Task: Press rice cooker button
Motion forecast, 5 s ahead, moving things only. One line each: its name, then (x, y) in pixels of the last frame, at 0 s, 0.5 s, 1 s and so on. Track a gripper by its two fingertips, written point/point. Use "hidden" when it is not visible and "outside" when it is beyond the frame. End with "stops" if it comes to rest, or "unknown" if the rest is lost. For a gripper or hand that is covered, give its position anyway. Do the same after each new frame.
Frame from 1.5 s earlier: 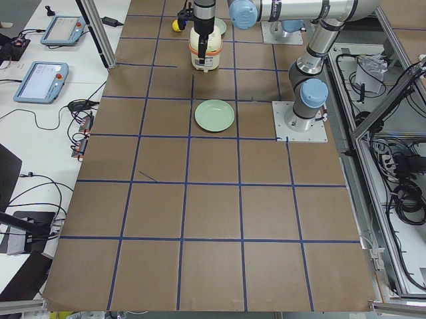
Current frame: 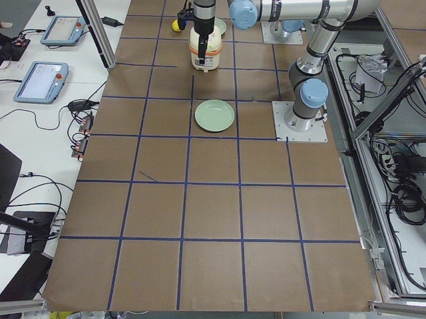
robot's right gripper: outside outside outside outside outside outside (202, 6)/(202, 6) (201, 13)/(201, 13) (201, 21)/(201, 21) (201, 24)/(201, 24) (202, 25)/(202, 25)

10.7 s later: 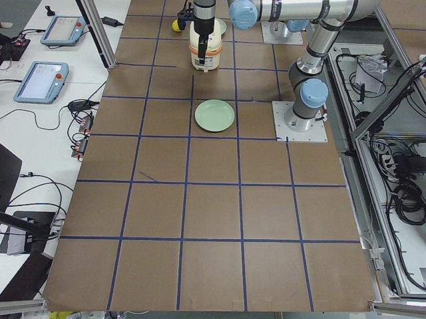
robot's right gripper: (197, 17)/(198, 15) (194, 3)/outside outside outside outside stops

